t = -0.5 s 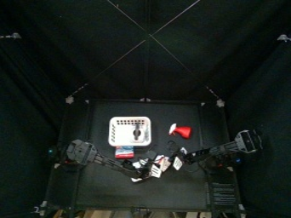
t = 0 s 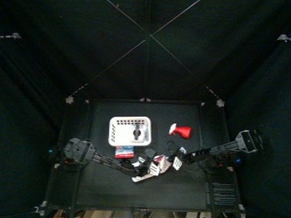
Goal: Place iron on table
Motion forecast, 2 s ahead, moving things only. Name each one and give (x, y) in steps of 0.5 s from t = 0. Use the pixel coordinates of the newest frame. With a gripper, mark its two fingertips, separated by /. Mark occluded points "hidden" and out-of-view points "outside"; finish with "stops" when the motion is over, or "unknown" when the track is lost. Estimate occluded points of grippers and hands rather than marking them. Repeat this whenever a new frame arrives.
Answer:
red and white toy iron: (160, 162) (160, 157) (160, 150) (161, 143) (161, 138)
robot's left gripper: (157, 162)/(160, 164) (157, 155)/(160, 158) (159, 141)/(163, 143) (161, 138)/(164, 140) (160, 137)/(165, 140)
robot's right gripper: (168, 161)/(168, 160) (170, 153)/(171, 152) (174, 153)/(175, 152) stops

